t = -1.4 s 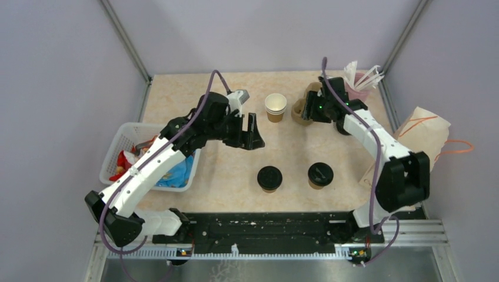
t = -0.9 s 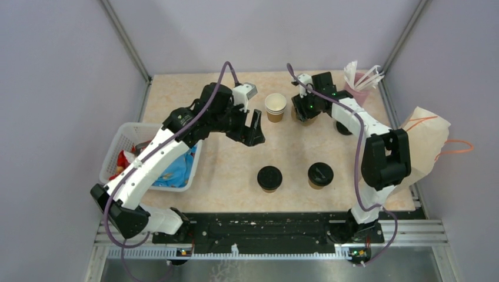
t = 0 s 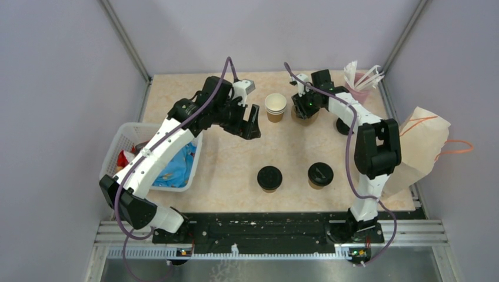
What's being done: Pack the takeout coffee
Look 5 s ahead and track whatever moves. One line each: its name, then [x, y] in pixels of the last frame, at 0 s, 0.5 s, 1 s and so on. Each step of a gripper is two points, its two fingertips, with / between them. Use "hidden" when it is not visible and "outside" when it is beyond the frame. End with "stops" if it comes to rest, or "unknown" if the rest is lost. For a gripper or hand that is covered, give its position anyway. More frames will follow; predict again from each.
robot's right gripper: [297, 116]/[302, 113] [298, 116]/[302, 114] [298, 117]/[302, 114] [298, 119]/[302, 116] [300, 117]/[305, 115] [301, 116]/[303, 115] [301, 113]/[303, 112] [304, 107]/[305, 106] [296, 108]/[296, 108] [305, 115]/[305, 115] [306, 104]/[306, 104]

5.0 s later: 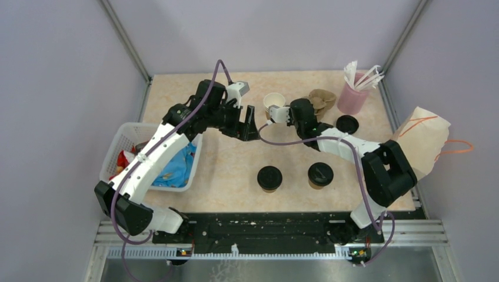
brown pulp cup carrier: [313, 109] [312, 109] [311, 109] [304, 108] [270, 107] [253, 109] [250, 115] [248, 117] [247, 114] [240, 106] [233, 108]
robot's left gripper: [242, 130]/[259, 136] [242, 130]/[259, 136] [242, 130]/[259, 136] [228, 116]/[245, 115] [233, 108]/[234, 92] [230, 109]/[229, 93] [228, 111]/[227, 98] [226, 109]/[226, 105] [226, 107]/[226, 107] [221, 85]/[221, 85] [211, 94]/[211, 94]
robot's right gripper: [306, 104]/[306, 104] [306, 96]/[306, 96] [311, 89]/[311, 89] [305, 81]/[305, 81] [279, 94]/[279, 94] [266, 104]/[266, 104] [265, 109]/[265, 109] [263, 116]/[263, 116] [275, 131]/[281, 110] [309, 109]/[338, 101] [372, 99]/[402, 108]

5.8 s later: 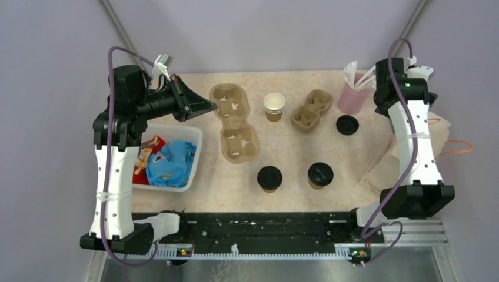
brown pulp cup carrier: [235, 123] [235, 125] [235, 122] [233, 127] [226, 132] [222, 129] [209, 121] [208, 125] [213, 131] [223, 134] [240, 149]
paper bag with orange handles: [407, 153] [407, 153] [403, 152] [406, 100] [306, 83] [276, 101] [269, 125] [276, 133] stops
robot's left gripper: [216, 104]/[216, 104] [217, 106]/[217, 106] [216, 105]/[216, 105] [213, 109]/[213, 109] [206, 116]/[206, 116] [202, 114]/[202, 114] [187, 109]/[187, 109] [188, 111]/[188, 111] [194, 117]/[194, 117] [204, 116]/[204, 116] [228, 133]/[228, 133]
robot's right gripper: [394, 115]/[418, 125] [392, 122]/[410, 131] [402, 121]/[402, 121] [406, 74]/[406, 74] [330, 63]/[330, 63] [270, 88]/[270, 88] [255, 119]/[255, 119] [261, 135]/[261, 132] [261, 157]/[266, 129] [277, 176]/[291, 153] [267, 101]/[279, 90]

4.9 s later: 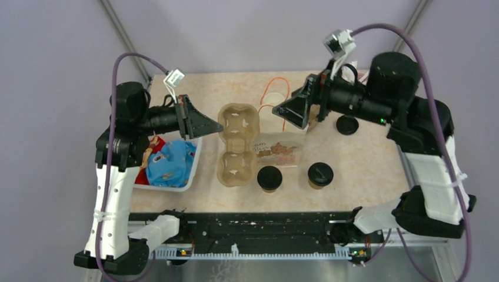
brown pulp cup carrier: [238, 145] [251, 165] [252, 169] [251, 170] [250, 171] [300, 129] [355, 105] [326, 101] [297, 106] [279, 113] [272, 123]
robot's left gripper: [223, 126]/[223, 126] [240, 143]/[240, 143] [241, 147]/[241, 147] [242, 147]/[242, 147] [242, 147]/[242, 147] [233, 107]/[248, 107] [257, 97]/[270, 93] [269, 119]/[275, 119] [269, 132]/[275, 133] [269, 136]/[274, 137] [248, 110]/[265, 109]
robot's right gripper: [272, 108]/[289, 95] [254, 122]/[257, 119] [262, 133]/[261, 132] [261, 134]/[261, 133] [261, 136]/[261, 136] [326, 108]/[326, 108] [394, 98]/[394, 98] [352, 90]/[352, 90] [317, 94]/[317, 94] [299, 98]/[299, 98] [289, 107]/[289, 107]

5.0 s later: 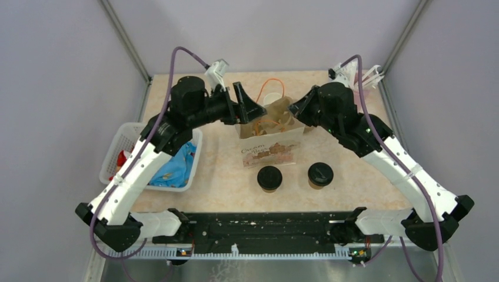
paper bag with orange handles: [271, 132] [270, 133] [269, 134] [268, 135] [267, 136] [267, 136] [267, 135] [267, 135] [267, 134] [260, 100] [253, 129]
robot's left gripper: [250, 110]/[266, 110] [231, 119]/[250, 116] [228, 129]/[248, 126] [232, 130]/[246, 129] [233, 130]/[246, 130] [234, 130]/[247, 130] [233, 131]/[248, 130] [234, 129]/[246, 128] [235, 126]/[239, 126] [228, 95]/[228, 95] [208, 120]/[230, 115]
robot's right gripper: [289, 107]/[289, 107] [289, 110]/[289, 110] [287, 108]/[287, 108] [283, 110]/[283, 110] [282, 112]/[282, 112] [282, 112]/[282, 112] [290, 105]/[306, 110] [312, 128]/[335, 128] [290, 116]/[293, 116] [286, 85]/[286, 85] [277, 112]/[295, 108]

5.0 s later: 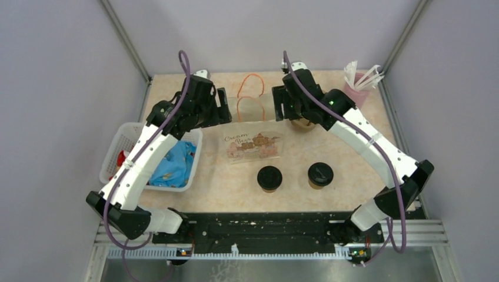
paper bag with orange handles: [253, 129] [253, 128] [254, 125] [255, 116] [253, 124] [245, 123] stops
coffee cup with black lid: [270, 179] [270, 179] [270, 179] [270, 179] [270, 179] [270, 179] [270, 179] [270, 179] [270, 179] [272, 176] [285, 159]
robot's left gripper: [209, 120]/[231, 116] [205, 117]/[228, 112] [214, 116]/[226, 115] [221, 95]/[221, 95] [209, 113]/[228, 111] [194, 117]/[219, 111] [190, 131]/[215, 123] [190, 132]/[214, 124] [191, 131]/[215, 124] [191, 130]/[216, 123] [194, 115]/[217, 105]
robot's right gripper: [277, 112]/[295, 108] [301, 113]/[328, 109] [275, 111]/[294, 109] [284, 85]/[284, 85] [284, 111]/[303, 109] [298, 142]/[321, 135] [262, 184]/[282, 172] [261, 180]/[279, 169] [261, 181]/[278, 170] [263, 180]/[279, 170] [287, 152]/[305, 140]

